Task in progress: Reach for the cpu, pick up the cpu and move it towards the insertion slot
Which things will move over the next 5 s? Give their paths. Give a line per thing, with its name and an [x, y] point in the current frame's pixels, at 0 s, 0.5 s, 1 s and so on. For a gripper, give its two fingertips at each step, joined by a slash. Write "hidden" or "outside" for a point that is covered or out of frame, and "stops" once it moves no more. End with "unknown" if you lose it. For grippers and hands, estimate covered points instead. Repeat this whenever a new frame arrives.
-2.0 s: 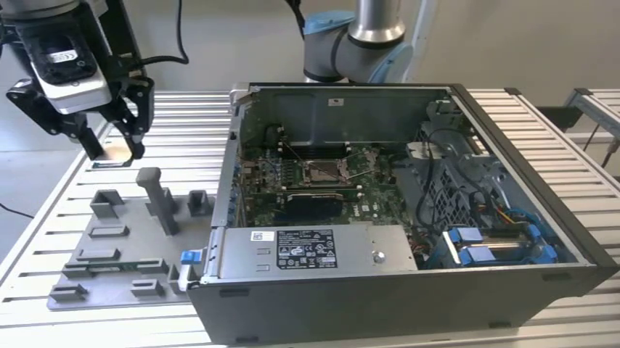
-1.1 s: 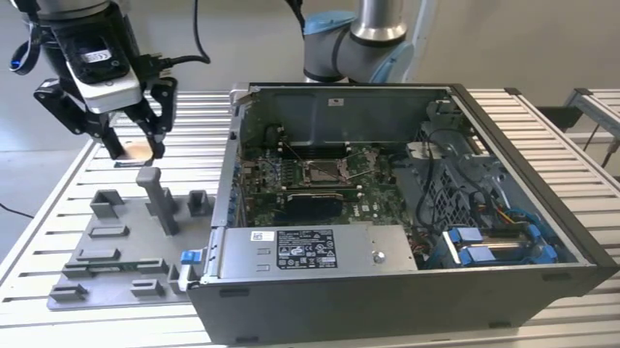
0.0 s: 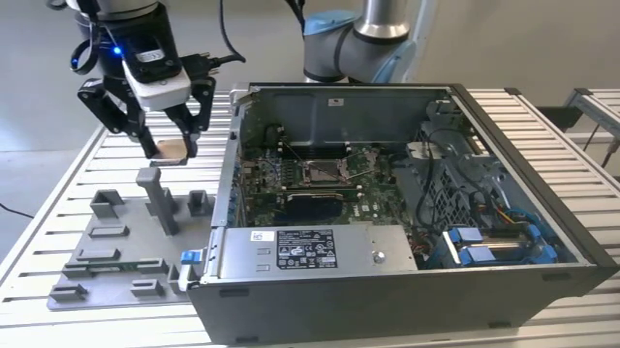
square CPU chip: [171, 152] [188, 151] [206, 151] [224, 150] [242, 149] [260, 149] [277, 148] [294, 148] [312, 147] [329, 147] [336, 147]
gripper: [176, 154]/[176, 154] [194, 155]/[194, 155] [211, 155]/[211, 155] [228, 155]/[228, 155] [246, 155]/[246, 155] [263, 155]/[263, 155] [280, 155]/[280, 155] [296, 155]/[296, 155] [313, 155]/[313, 155] [329, 155]/[329, 155] [341, 155]/[341, 155]

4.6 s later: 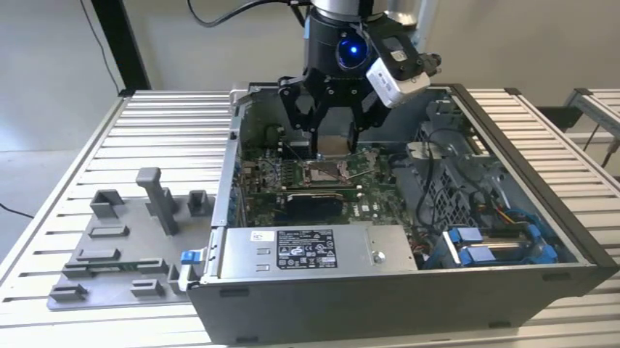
square CPU chip: [332, 147] [337, 147] [342, 146] [343, 142] [341, 136] [339, 129] [337, 123] [335, 118] [334, 112] [333, 107] [334, 104]
gripper: [332, 155]/[332, 155] [342, 155]/[342, 155] [342, 155]/[342, 155] [341, 150]/[341, 150] [340, 143]/[340, 143] [338, 136]/[338, 136] [336, 130]/[336, 130] [334, 124]/[334, 124] [332, 118]/[332, 118] [332, 112]/[332, 112] [332, 109]/[332, 109]

